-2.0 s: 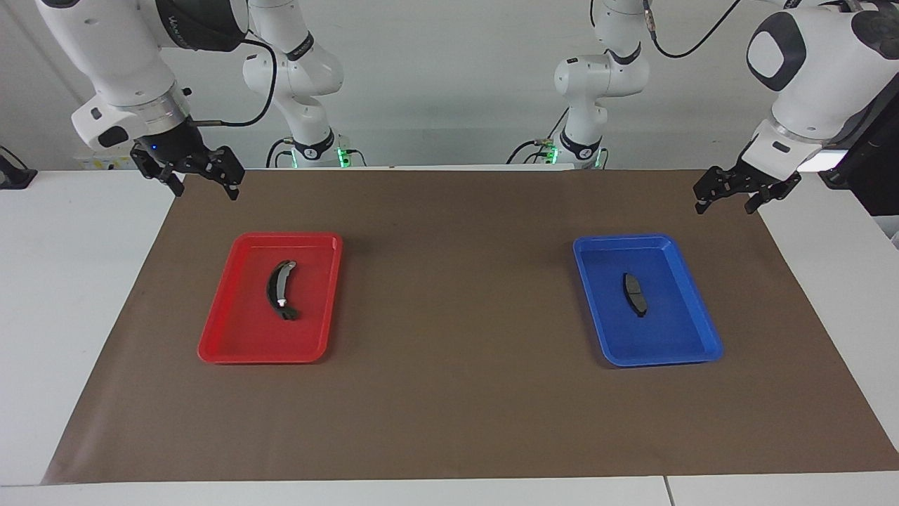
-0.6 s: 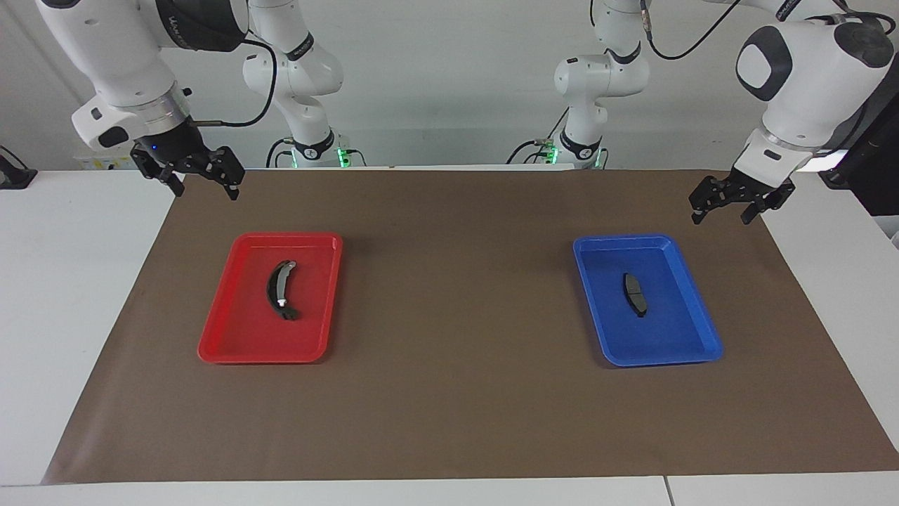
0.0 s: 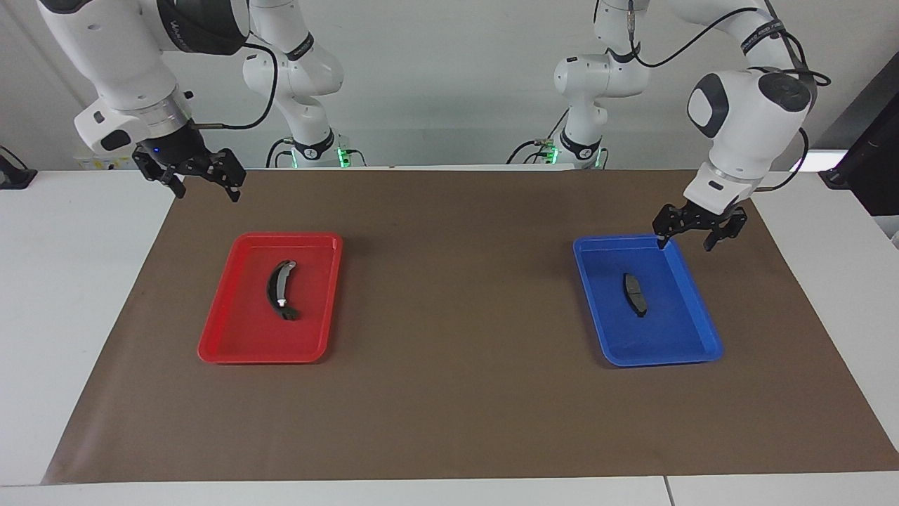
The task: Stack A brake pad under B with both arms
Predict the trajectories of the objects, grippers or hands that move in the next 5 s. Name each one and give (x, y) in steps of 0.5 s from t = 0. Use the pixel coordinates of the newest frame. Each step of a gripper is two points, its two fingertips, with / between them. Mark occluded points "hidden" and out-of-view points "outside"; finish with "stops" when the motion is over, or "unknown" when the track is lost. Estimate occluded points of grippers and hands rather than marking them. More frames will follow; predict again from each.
curved brake shoe with grey strip: (282, 290) (282, 290) (282, 290) (282, 290) (282, 290) (277, 289) (263, 287) (308, 283) (352, 279) (400, 282) (450, 292)
flat dark brake pad: (635, 294) (635, 294) (635, 294) (635, 294) (616, 291) (550, 287) (470, 288) (464, 293) (459, 297) stops
robot's left gripper: (665, 245)/(708, 246) (640, 275)/(679, 276) (623, 292)/(659, 293) (628, 293)/(645, 294) (622, 288)/(638, 288) (532, 279)/(549, 279) (463, 287)/(478, 287) (440, 295)/(473, 296) (510, 280)/(549, 277) (619, 244)/(662, 244) (692, 212)/(736, 212)
robot's right gripper: (182, 194)/(233, 198) (221, 249)/(266, 249) (255, 284)/(295, 281) (257, 291)/(296, 287) (264, 293)/(292, 289) (267, 294)/(284, 292) (250, 289)/(269, 287) (245, 286)/(265, 285) (306, 280)/(325, 279) (397, 281)/(416, 281) (432, 294)/(449, 294)

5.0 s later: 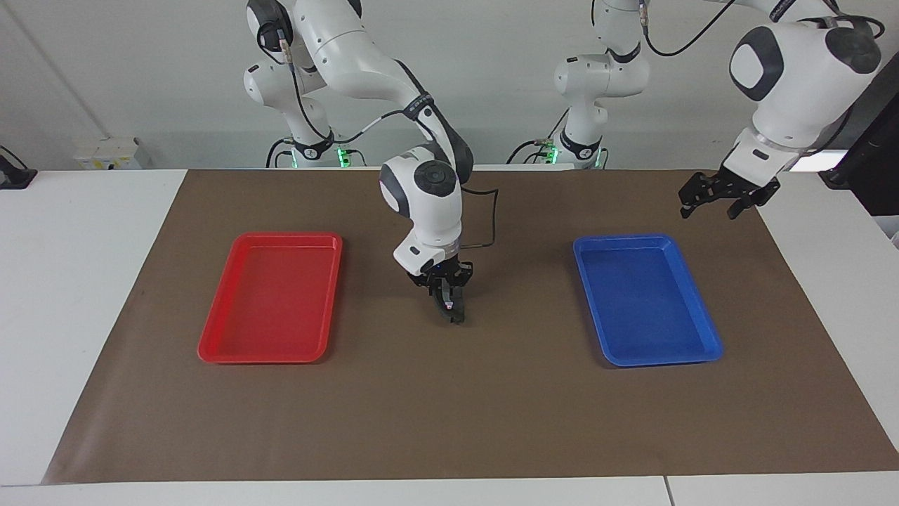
robot's left gripper: (688, 214)/(732, 214) (721, 188)/(768, 190) (713, 187)/(759, 189) (714, 188)/(760, 190) (711, 189)/(758, 190) (711, 189)/(757, 190) (708, 189)/(754, 191) stops
robot's right gripper: (431, 294)/(449, 294) (435, 295)/(453, 295) (435, 296)/(452, 296) (436, 298)/(453, 298) (436, 298)/(453, 298) (432, 295)/(461, 294) (399, 294)/(439, 296) (283, 283)/(328, 289) (219, 233)/(265, 240) (184, 194)/(231, 202) (189, 186)/(238, 192)

